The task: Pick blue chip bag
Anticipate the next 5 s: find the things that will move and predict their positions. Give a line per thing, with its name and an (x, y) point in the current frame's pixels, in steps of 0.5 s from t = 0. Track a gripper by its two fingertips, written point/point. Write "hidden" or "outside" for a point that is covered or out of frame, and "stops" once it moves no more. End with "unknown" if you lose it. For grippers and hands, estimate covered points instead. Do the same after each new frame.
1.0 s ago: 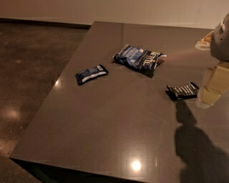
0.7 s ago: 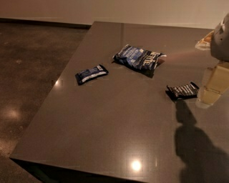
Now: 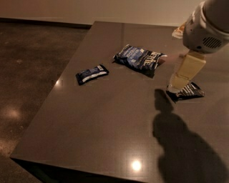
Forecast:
blue chip bag: (139, 58) (139, 58) (139, 58) (139, 58) (139, 58) (139, 58) (139, 58) (138, 58) (137, 55) (137, 55) (137, 48)
robot gripper: (173, 90)/(173, 35) (150, 77)/(153, 29) (135, 65)/(140, 28) (134, 65)/(138, 32) (133, 65)/(136, 35) (132, 69)/(135, 40) (132, 71)/(134, 42) (132, 70)/(134, 45) (133, 66)/(134, 51) (134, 60)/(136, 52) (134, 52)/(135, 46)

